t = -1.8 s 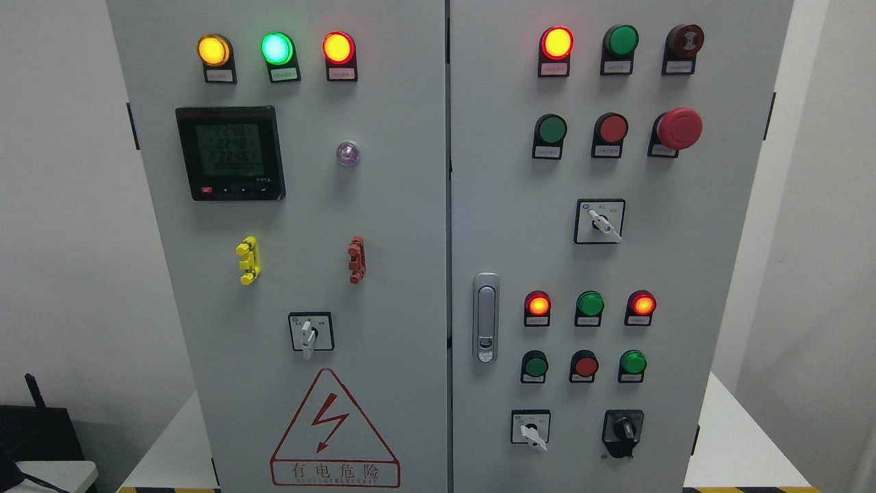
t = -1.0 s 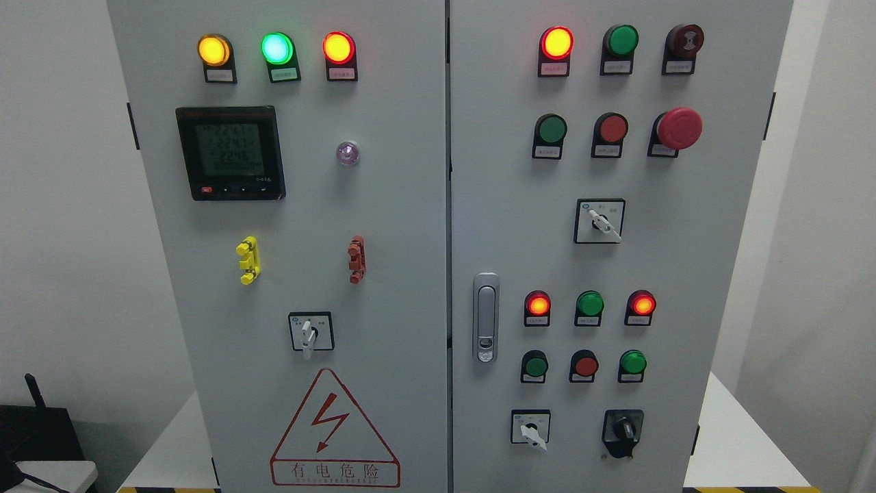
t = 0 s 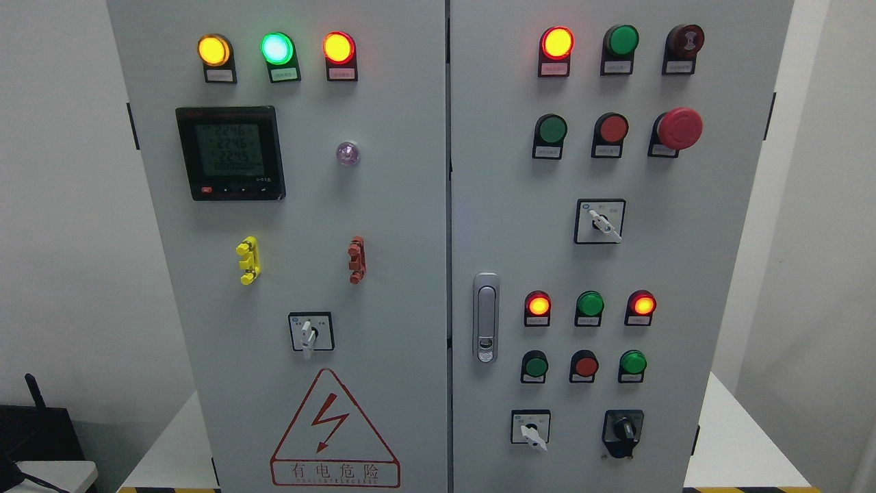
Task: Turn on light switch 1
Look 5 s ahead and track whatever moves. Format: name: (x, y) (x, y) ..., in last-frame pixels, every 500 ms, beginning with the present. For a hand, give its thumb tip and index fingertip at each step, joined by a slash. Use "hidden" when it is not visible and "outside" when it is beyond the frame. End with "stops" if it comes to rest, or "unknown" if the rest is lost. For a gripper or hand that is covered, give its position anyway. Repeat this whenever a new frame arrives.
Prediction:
five-fingered robot hand: outside outside outside outside outside outside (126, 456)/(140, 434) (206, 417)/(208, 407) (264, 391)/(254, 388) (291, 376)/(275, 383) (301, 361)/(282, 373)

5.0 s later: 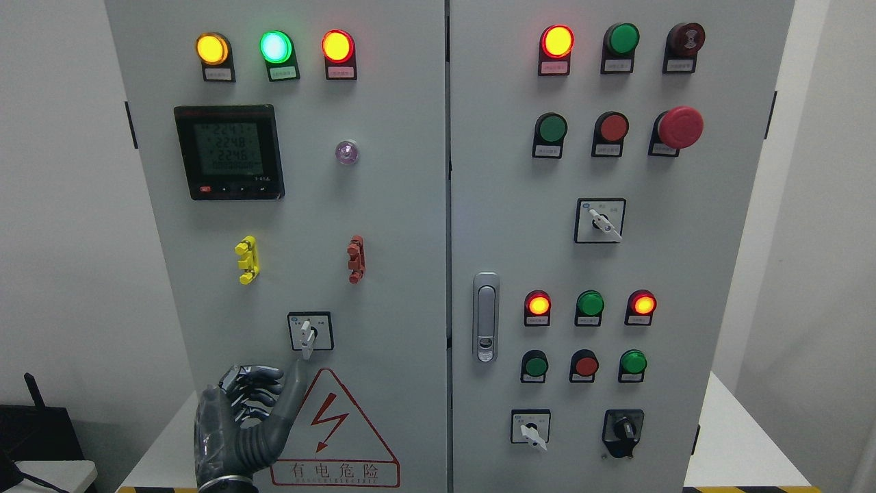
five-fingered robot hand: (301, 360)/(282, 373) (303, 352)/(285, 366) (305, 344)/(287, 359) (307, 340)/(291, 355) (310, 336)/(295, 352) (315, 333)/(299, 349) (320, 332)/(301, 347) (322, 330)/(301, 346) (321, 328)/(301, 345) stops

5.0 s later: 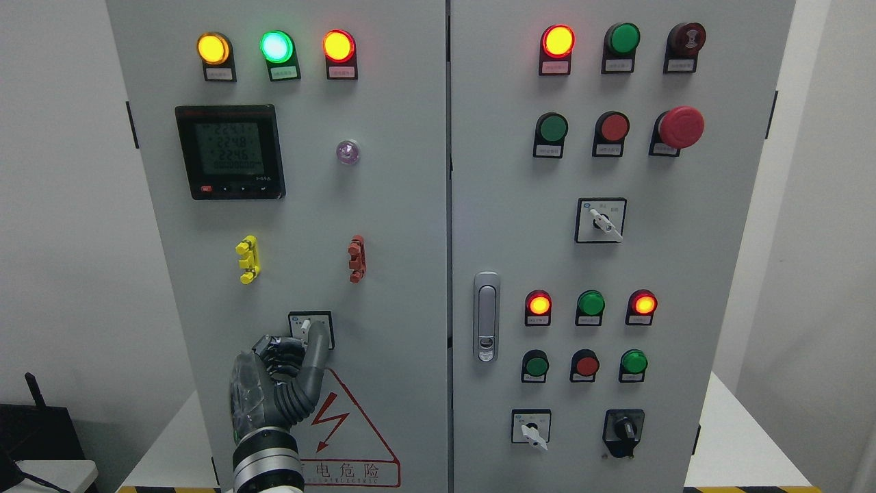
five-fingered robot hand: (318, 325)/(302, 344) (316, 325)/(303, 344) (315, 325)/(304, 344) (314, 324)/(304, 344) (313, 323)/(303, 344) (310, 325)/(299, 343) (306, 326)/(295, 342) (306, 323)/(292, 341) (306, 319)/(292, 340) (310, 322)/(292, 344) (310, 336)/(290, 357)

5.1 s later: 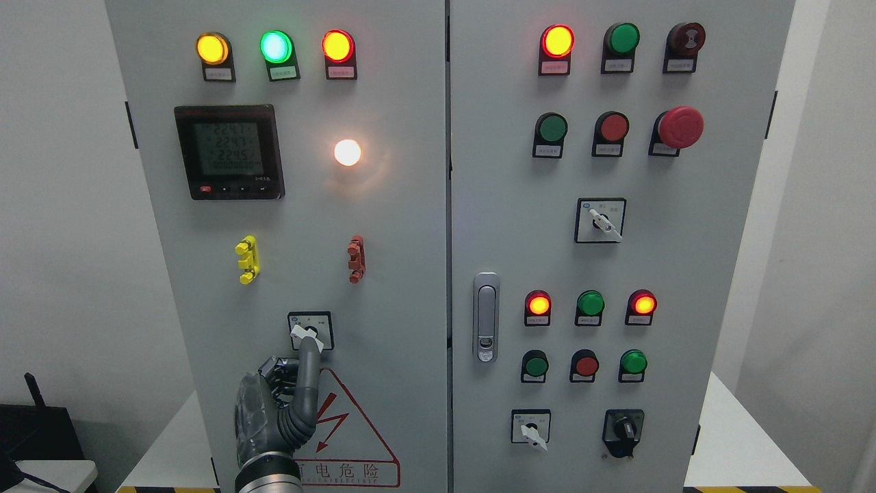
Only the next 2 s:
five-fingered robot hand: (309, 340)/(290, 360) (291, 370)/(272, 384) (256, 440)/(238, 441) outside outside

